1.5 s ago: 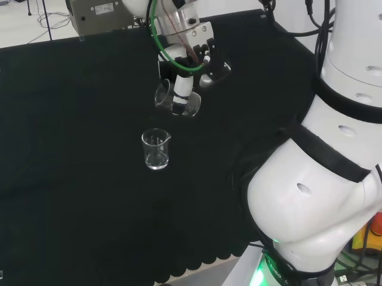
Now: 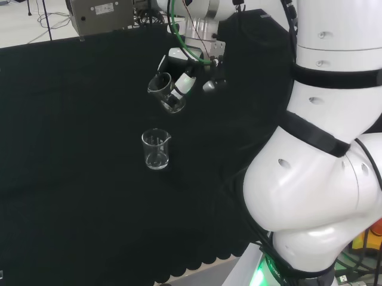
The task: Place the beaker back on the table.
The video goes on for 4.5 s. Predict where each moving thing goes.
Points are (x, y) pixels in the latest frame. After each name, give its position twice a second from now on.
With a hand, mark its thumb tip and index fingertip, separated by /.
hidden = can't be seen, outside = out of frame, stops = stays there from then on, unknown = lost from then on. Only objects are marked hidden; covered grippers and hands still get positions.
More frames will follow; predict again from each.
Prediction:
clear glass beaker: (167, 93) (168, 96) (169, 99) (170, 102) (168, 102) (167, 101) stops
robot hand: (168, 104)/(157, 81) (167, 107)/(160, 84) (168, 111)/(162, 87) (168, 113)/(164, 90) (167, 113)/(162, 90) (168, 110)/(160, 86) (169, 106)/(158, 81) (168, 99)/(157, 71) (171, 87)/(162, 56) (175, 77)/(167, 45)

